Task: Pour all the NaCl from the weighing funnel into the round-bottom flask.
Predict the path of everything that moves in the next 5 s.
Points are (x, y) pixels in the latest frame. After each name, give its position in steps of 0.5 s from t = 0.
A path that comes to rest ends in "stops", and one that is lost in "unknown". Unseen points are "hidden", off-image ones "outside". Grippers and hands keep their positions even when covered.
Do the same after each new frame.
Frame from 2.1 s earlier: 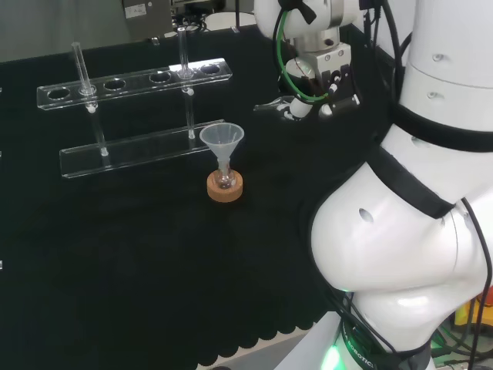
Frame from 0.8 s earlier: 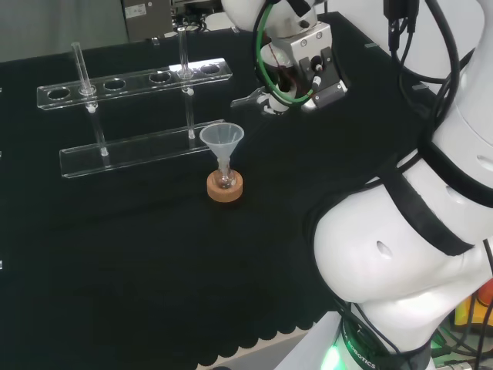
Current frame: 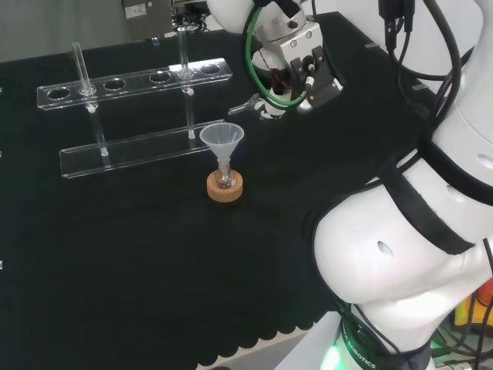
glass weighing funnel: (250, 103) (248, 108) (247, 112) (247, 113) (246, 113) (245, 113) stops
robot's hand: (268, 110) (268, 112) (266, 114) (266, 114) (265, 111) (262, 109) (263, 109) (262, 108) (262, 106) stops

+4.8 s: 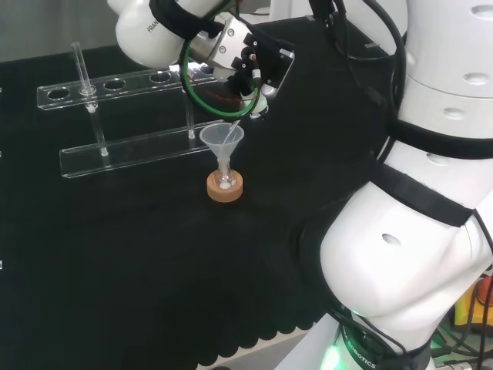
glass weighing funnel: (243, 113) (241, 113) (238, 113) (235, 113) (233, 113) (231, 113) (230, 113) (229, 113) (228, 115) (230, 113) (234, 111)
robot's hand: (260, 105) (257, 103) (255, 100) (253, 99) (250, 98) (247, 98) (246, 98) (245, 98) (244, 97) (246, 97) (251, 96)

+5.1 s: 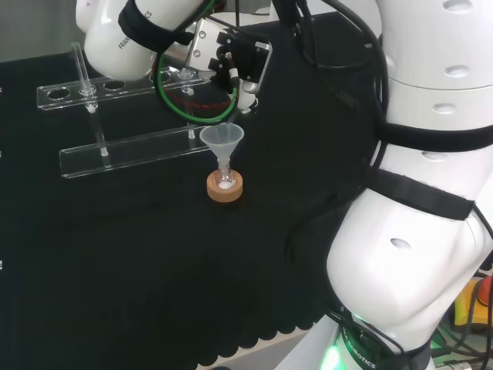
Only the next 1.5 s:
glass weighing funnel: (235, 110) (240, 108) (246, 105) (250, 103)
robot's hand: (252, 96) (256, 95) (265, 93) (271, 92)

